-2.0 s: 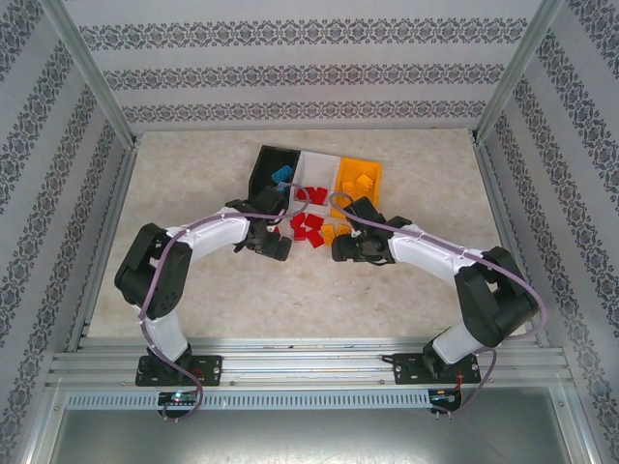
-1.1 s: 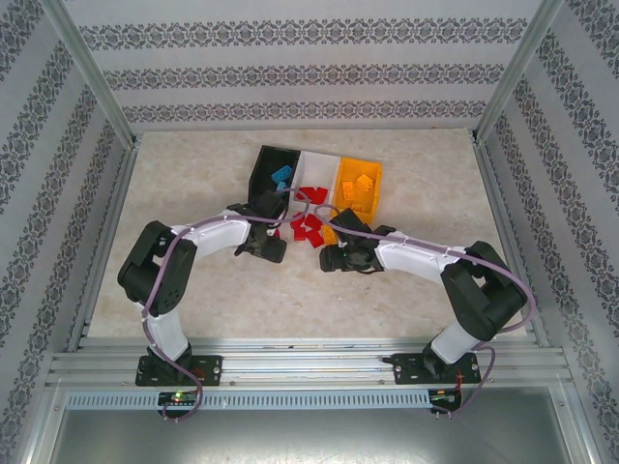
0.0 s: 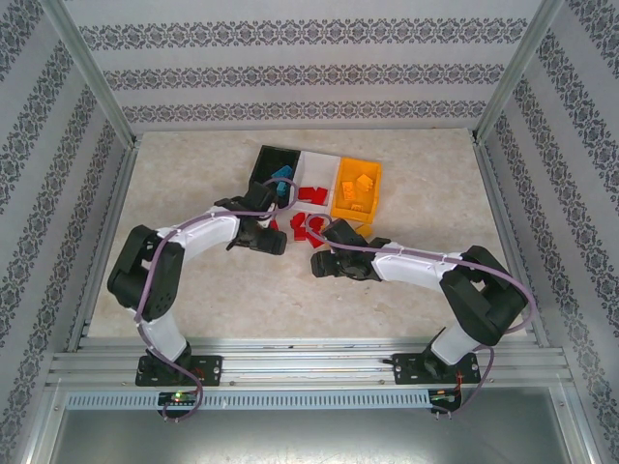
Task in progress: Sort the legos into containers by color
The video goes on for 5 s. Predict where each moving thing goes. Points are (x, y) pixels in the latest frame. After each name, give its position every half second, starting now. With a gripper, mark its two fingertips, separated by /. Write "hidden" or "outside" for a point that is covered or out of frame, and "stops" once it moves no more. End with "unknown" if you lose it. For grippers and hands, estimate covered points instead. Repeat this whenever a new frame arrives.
long blue lego brick: hidden hidden hidden (267, 246) (265, 245) (257, 233) (264, 190) (270, 179) stops
robot's left gripper: (252, 241)/(278, 247) (254, 242)/(279, 249) (252, 239)/(278, 247) (254, 233)/(280, 242) (255, 240)/(277, 245) (243, 234)/(265, 232) (250, 182)/(270, 177) (252, 167)/(278, 159) (241, 181)/(270, 173) (217, 219)/(249, 216) (210, 218)/(241, 213)
robot's right gripper: (318, 265)/(338, 263) (318, 264)/(338, 262) (318, 264)/(338, 261) (317, 265)/(337, 263) (315, 266)/(336, 263) (314, 267)/(334, 264) (315, 272)/(335, 269) (315, 277)/(336, 274) (307, 273)/(327, 269) (273, 249)/(292, 241) (270, 228)/(288, 222)

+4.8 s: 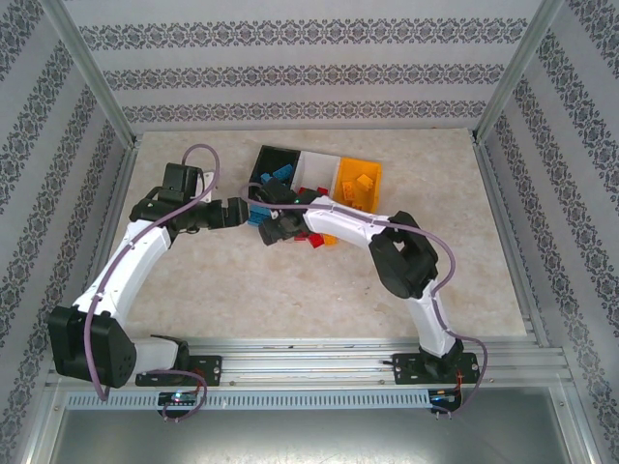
red lego brick: hidden (274, 228) (280, 232) (298, 204) (313, 182) hidden (309, 174) stops
robot's left gripper: (212, 217)/(243, 213) (212, 217)/(243, 212) (213, 218)/(243, 213) (216, 220)/(246, 215) (230, 228)/(256, 220) (234, 227)/(260, 220) (231, 210)/(257, 211) stops
robot's right gripper: (270, 235)/(289, 228) (267, 226)/(281, 221) (272, 230)/(280, 227) (283, 208)/(291, 205) (306, 172)/(322, 169) (290, 219)/(309, 213) (289, 234)/(309, 227) (288, 236)/(307, 230) (286, 236)/(304, 229) (292, 237)/(311, 229) (297, 239)/(316, 230)

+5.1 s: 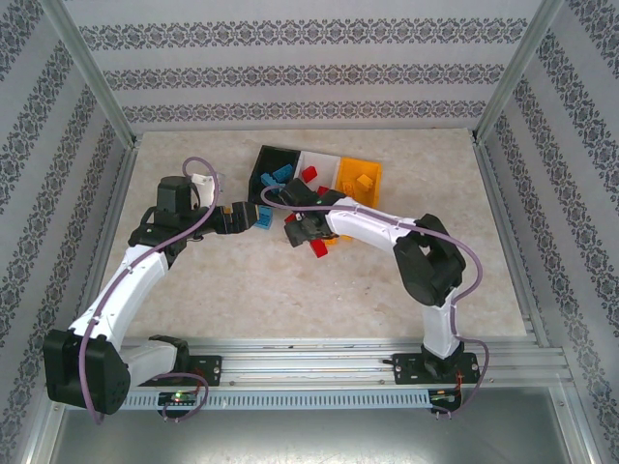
red lego brick: (318, 247) (318, 247) (318, 247) (317, 250) (319, 249) hidden hidden hidden (312, 190) stops
orange lego brick: (328, 234) hidden hidden hidden hidden hidden hidden hidden (322, 178) stops
robot's left gripper: (231, 211)/(257, 211) (231, 211)/(257, 211) (231, 211)/(257, 211) (231, 211)/(257, 211) (231, 211)/(257, 211) (231, 211)/(257, 211) (233, 212)/(258, 212) (249, 219)/(274, 221) (251, 223)/(276, 226) stops
robot's right gripper: (297, 236)/(317, 228) (306, 247)/(326, 240) (308, 248)/(324, 243) (308, 245)/(321, 241) (311, 241)/(321, 238) (304, 192)/(315, 189) (307, 175)/(322, 172) (332, 211)/(354, 208) (342, 224)/(364, 224) (340, 213)/(360, 214) (313, 158)/(325, 156)

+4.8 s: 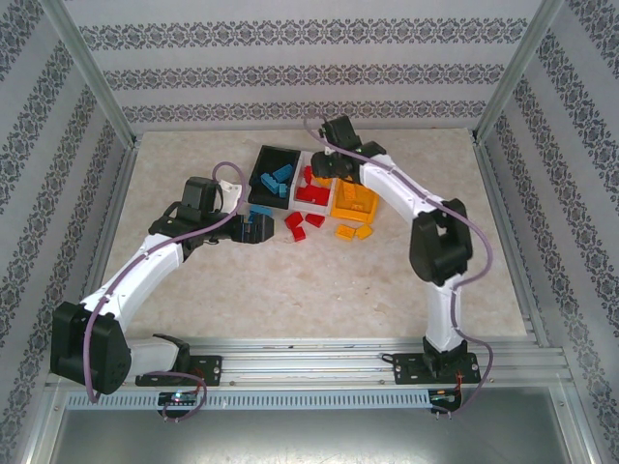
black bin: (274, 177) (277, 177) (280, 178) (290, 181) stops
white bin: (315, 182) (318, 183) (321, 185) (330, 194) stops
orange bin: (356, 189) (359, 192) (362, 195) (370, 206) stops
long blue lego brick: (270, 183) (273, 183) (276, 184) (286, 187) (287, 188) (287, 188) (287, 188) (287, 188) (287, 188) hidden hidden
red lego brick: (309, 174) hidden hidden hidden hidden hidden (330, 185) (330, 185) hidden hidden (331, 184)
red lego brick: (312, 190) (315, 192) (318, 194) (326, 204) (327, 206) (327, 206) (327, 206) (327, 206) hidden hidden hidden
orange lego brick: (322, 178) (326, 180) (329, 183) (339, 193) (340, 194) (340, 194) (338, 176) (361, 197) hidden hidden (371, 204)
robot's right gripper: (319, 167)/(332, 166) (314, 168)/(325, 165) (316, 174)/(327, 171) (329, 195)/(339, 191) (336, 193)/(342, 190) (336, 192)/(337, 192) (334, 171)/(334, 171) (358, 187)/(358, 187) (340, 214)/(357, 209) (293, 234)/(315, 231) (289, 234)/(307, 230)

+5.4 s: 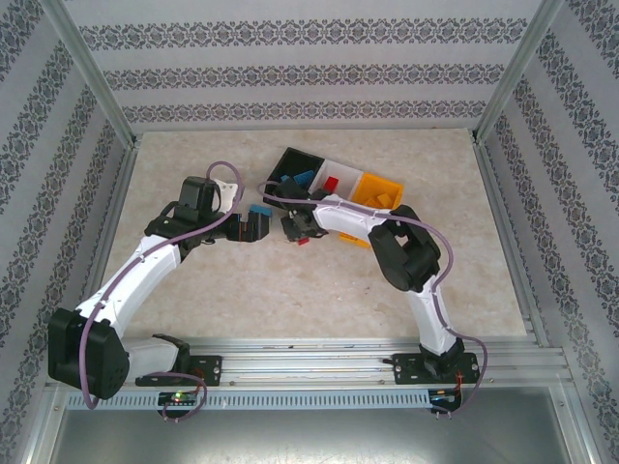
black bin: (292, 181) (292, 181) (292, 181) (292, 181) (292, 180) (293, 179) (293, 179) (293, 179) (293, 179) (288, 174) (281, 171)
white bin: (331, 193) (331, 193) (331, 193) (331, 193) (331, 193) (332, 192) (332, 192) (332, 192) (332, 192) (327, 184) (322, 176)
orange bin: (371, 207) (371, 207) (371, 207) (371, 207) (371, 207) (371, 207) (371, 207) (371, 207) (371, 207) (368, 193) (363, 182)
long blue lego brick: (288, 186) (288, 186) (288, 186) hidden hidden hidden (288, 184) (288, 184) (288, 184) (283, 180) (277, 178)
red lego brick: (331, 184) hidden hidden hidden (332, 182) (332, 182) hidden hidden (331, 181) (325, 174) (317, 168)
red lego brick: hidden hidden hidden hidden hidden hidden hidden (329, 201) (329, 201) (326, 194) (321, 187)
red lego brick: (302, 238) hidden hidden hidden (341, 189) (341, 189) hidden hidden (342, 188) (337, 179) (330, 170)
red lego brick: hidden (297, 223) (297, 223) (296, 225) (297, 226) (298, 226) hidden (330, 197) (331, 196) (329, 188) (324, 181)
robot's right gripper: (295, 233)/(303, 230) (308, 212)/(317, 210) (315, 201)/(335, 198) (289, 225)/(313, 224) (290, 216)/(307, 218) (296, 221)/(301, 221) (303, 209)/(309, 210) (321, 183)/(341, 185) (343, 238)/(368, 239) (353, 216)/(376, 221) (342, 230)/(365, 233)

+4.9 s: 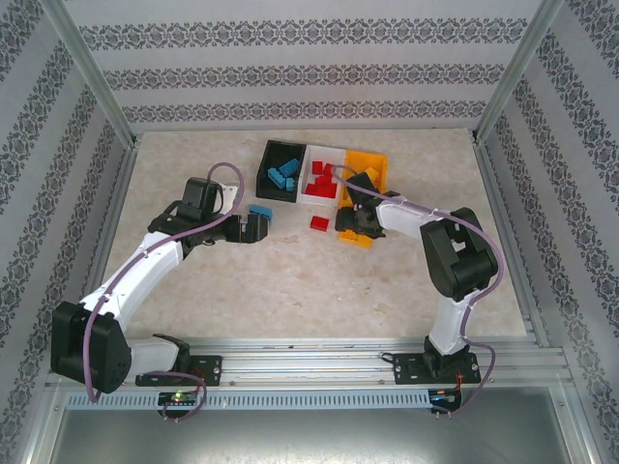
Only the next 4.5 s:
orange lego brick: (347, 235) (352, 276) stops
orange lego brick: (364, 241) (360, 253) (360, 253) (360, 252) (362, 251) (364, 240) (357, 189) (354, 180) stops
robot's right gripper: (343, 224)/(366, 228) (338, 242)/(361, 244) (345, 252)/(367, 251) (349, 251)/(369, 249) (352, 251)/(369, 250) (357, 236)/(366, 236) (352, 160)/(374, 162) (343, 227)/(369, 224) (341, 284)/(365, 276) (345, 276)/(357, 271)

